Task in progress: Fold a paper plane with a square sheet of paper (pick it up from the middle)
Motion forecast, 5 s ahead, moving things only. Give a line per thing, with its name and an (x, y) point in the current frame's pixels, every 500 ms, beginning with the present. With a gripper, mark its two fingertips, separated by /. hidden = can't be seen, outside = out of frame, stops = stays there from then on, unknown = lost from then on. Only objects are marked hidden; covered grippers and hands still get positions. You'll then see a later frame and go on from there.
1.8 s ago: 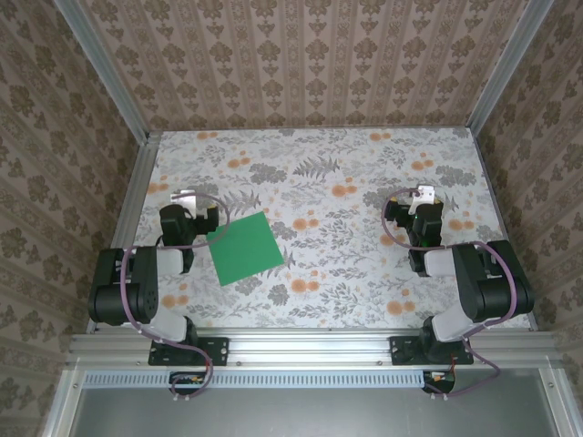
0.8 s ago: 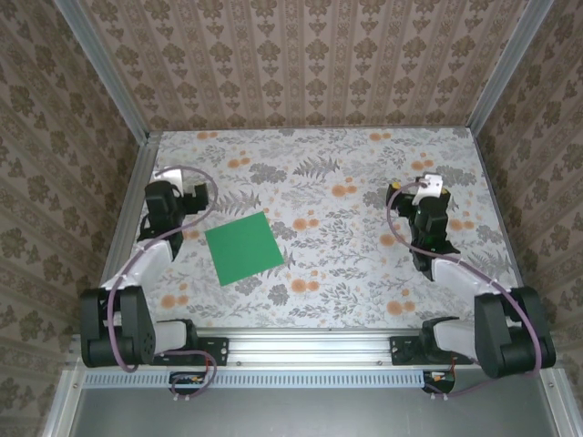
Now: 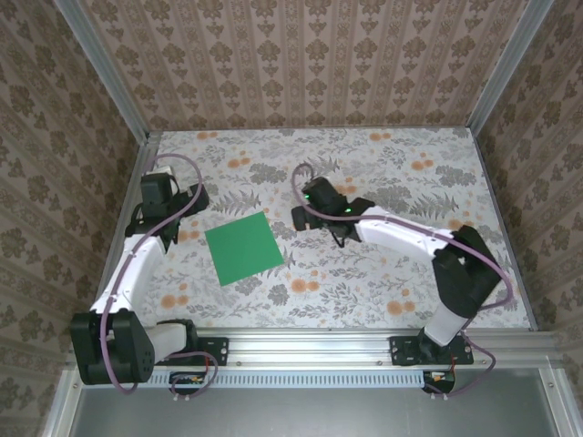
green paper sheet: (244, 248) (244, 248) (269, 248) (307, 247) (321, 247) (321, 247) (321, 247) (321, 246) (314, 243) (296, 236) (302, 239)
robot's left gripper: (166, 202)/(197, 191) (163, 203)/(195, 192) (160, 206)/(193, 194) (159, 207)/(192, 195) (166, 208)/(197, 197) (170, 210)/(201, 199) (170, 210)/(201, 199) (171, 209)/(201, 198) (173, 210)/(203, 199) (208, 211)/(233, 203) (253, 222)/(272, 217)
robot's right gripper: (301, 214)/(332, 207) (262, 250)/(287, 232) (279, 255)/(301, 234) (341, 260)/(370, 245) (313, 246)/(344, 239) (303, 243)/(334, 240) (304, 246)/(335, 243) (306, 246)/(334, 243) (310, 246)/(326, 245) (287, 230)/(294, 232) (303, 236)/(309, 239)

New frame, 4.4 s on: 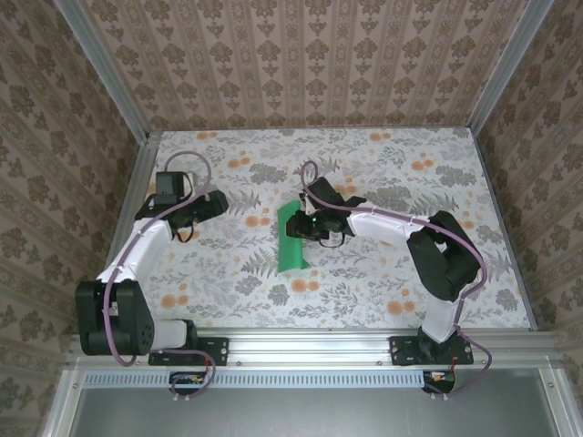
green paper sheet: (295, 236) (301, 239) (307, 242) (309, 243) (309, 243) (309, 243) (311, 244) stops
robot's left gripper: (196, 212)/(222, 203) (248, 221)/(267, 215) (262, 221)/(278, 216) (279, 229)/(286, 227) (297, 230)/(297, 230) (298, 232)/(298, 232) (300, 233)/(300, 233) (295, 228)/(300, 227) (285, 224)/(292, 222) (292, 226)/(298, 224) (299, 229)/(305, 228)
robot's right gripper: (289, 233)/(297, 234) (300, 235)/(306, 238) (309, 240)/(316, 242) (310, 239)/(316, 242) (310, 239)/(316, 242) (311, 236)/(324, 241) (312, 240)/(324, 243) (320, 243)/(327, 244) stops

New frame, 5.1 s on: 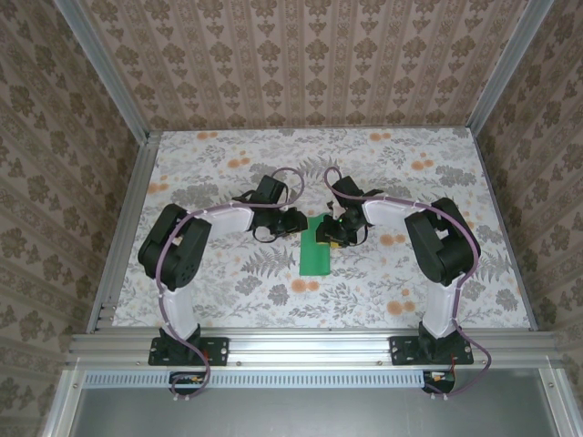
robot's right gripper: (319, 242)/(328, 245) (319, 243)/(328, 245) (319, 243)/(328, 245) (319, 240)/(331, 243) (311, 237)/(317, 238) (314, 250)/(320, 252) (316, 251)/(321, 253) (321, 264)/(324, 265) (324, 271)/(328, 272) (325, 272)/(328, 274) (314, 236)/(317, 237)

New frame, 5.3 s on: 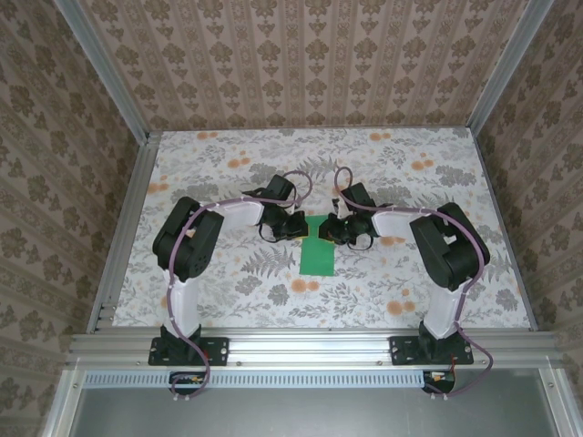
green paper sheet: (317, 245) (319, 243) (318, 245) (318, 245) (319, 245) (318, 245) (315, 245) (305, 249) stops
robot's right gripper: (319, 236)/(322, 238) (323, 230)/(325, 232) (324, 223)/(327, 224) (327, 216)/(329, 217) (330, 212)/(332, 213) (326, 236)/(328, 238) (322, 240)/(324, 240) (313, 242)/(314, 243) (312, 245)/(314, 245) (316, 257)/(318, 258) (319, 277)/(321, 278)

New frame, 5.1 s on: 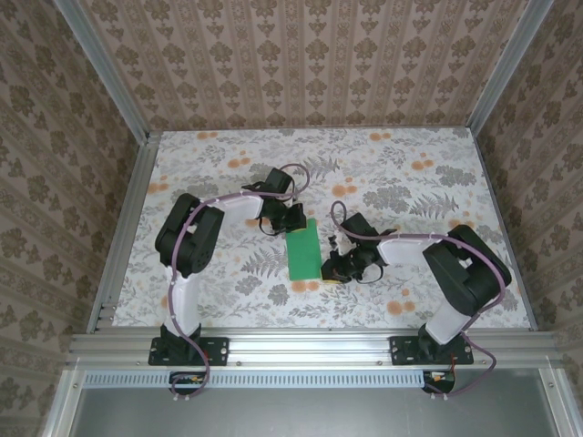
green paper sheet: (303, 249) (305, 245) (306, 247) (320, 252) (322, 251) (322, 251) (323, 250) stops
robot's left gripper: (302, 228)/(303, 228) (298, 222)/(303, 221) (275, 229)/(283, 226) (298, 249)/(307, 246) (316, 264)/(318, 264) (314, 274)/(315, 274) stops
robot's right gripper: (321, 279)/(323, 280) (312, 237)/(314, 238) (308, 225)/(310, 225) (334, 239)/(339, 240) (331, 249)/(333, 249) (329, 256)/(330, 256) (332, 252)/(332, 253) (338, 243)/(339, 244) (341, 232)/(343, 233) (344, 227)/(346, 228) (358, 211)/(361, 212)

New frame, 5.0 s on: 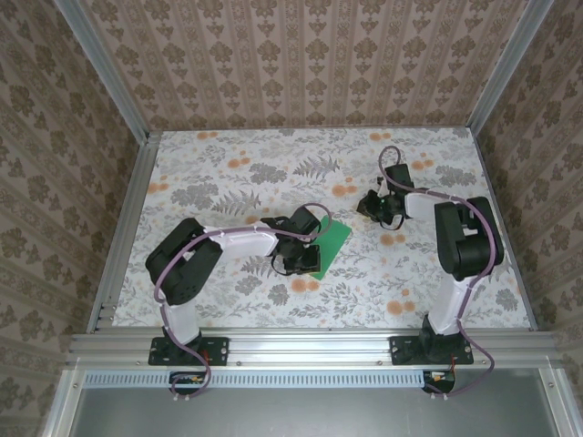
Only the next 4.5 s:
green paper sheet: (326, 248) (320, 248) (315, 247) stops
robot's left gripper: (314, 271)/(316, 271) (282, 234)/(298, 228) (244, 241)/(264, 228) (242, 244)/(266, 230) (264, 257)/(284, 248) (278, 265)/(295, 255) (288, 270)/(306, 261) (291, 273)/(309, 264) stops
robot's right gripper: (358, 211)/(361, 212) (339, 232)/(350, 235) (319, 234)/(331, 234) (311, 233)/(326, 231) (305, 241)/(319, 240) (311, 228)/(324, 228) stops

